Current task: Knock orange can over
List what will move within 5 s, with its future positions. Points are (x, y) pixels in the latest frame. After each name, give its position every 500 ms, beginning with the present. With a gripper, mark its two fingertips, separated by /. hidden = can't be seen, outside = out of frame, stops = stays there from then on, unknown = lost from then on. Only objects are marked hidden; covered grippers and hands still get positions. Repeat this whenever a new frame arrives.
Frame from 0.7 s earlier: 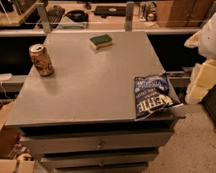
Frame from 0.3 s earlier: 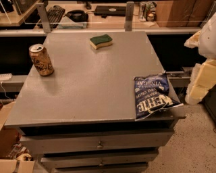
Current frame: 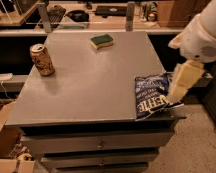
orange can: (42, 60) (42, 60) (42, 60) (42, 60) (42, 60) (42, 60) (42, 60) (41, 60) (40, 60) (41, 57) (53, 44)
robot gripper: (172, 99)/(170, 45) (135, 91)/(135, 42) (114, 85)/(117, 40) (102, 81)/(106, 38) (89, 77)/(94, 36) (73, 74)/(80, 37) (56, 72)/(65, 38) (43, 69)/(52, 41) (36, 65)/(43, 48) (32, 60)/(38, 50) (46, 48)/(50, 40)

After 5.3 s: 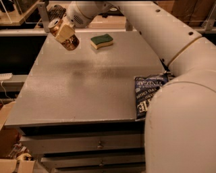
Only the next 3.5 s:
orange can: (63, 34) (79, 48) (89, 63) (86, 65) (83, 67) (82, 65) (83, 68) (83, 67)
robot gripper: (58, 40)/(62, 32) (75, 54)/(77, 45) (86, 71)/(87, 60) (84, 74)/(86, 61) (83, 76)/(84, 62) (88, 80)/(86, 51) (94, 79)/(89, 45) (113, 69)/(110, 30)

